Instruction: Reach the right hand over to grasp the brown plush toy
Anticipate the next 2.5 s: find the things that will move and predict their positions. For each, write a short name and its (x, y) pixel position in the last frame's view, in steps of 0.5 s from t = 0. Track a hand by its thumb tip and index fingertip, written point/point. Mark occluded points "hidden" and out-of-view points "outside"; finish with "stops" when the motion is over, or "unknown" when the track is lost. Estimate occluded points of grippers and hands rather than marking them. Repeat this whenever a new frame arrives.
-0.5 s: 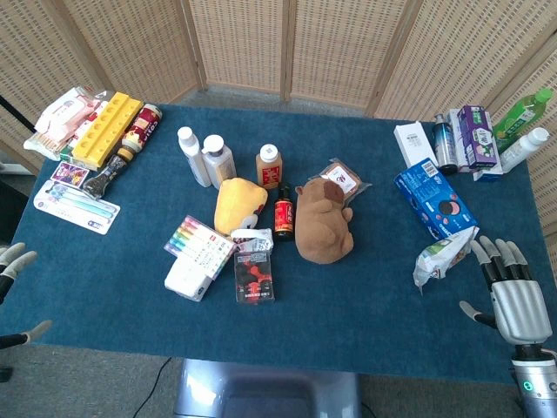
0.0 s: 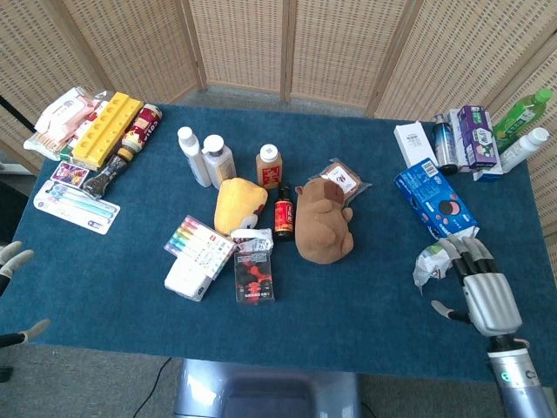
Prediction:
right robot hand: (433, 302)/(440, 240) (353, 280)/(351, 216) (321, 264)/(317, 204) (314, 261)/(311, 204) (311, 258)/(308, 213) (311, 251)/(309, 212)

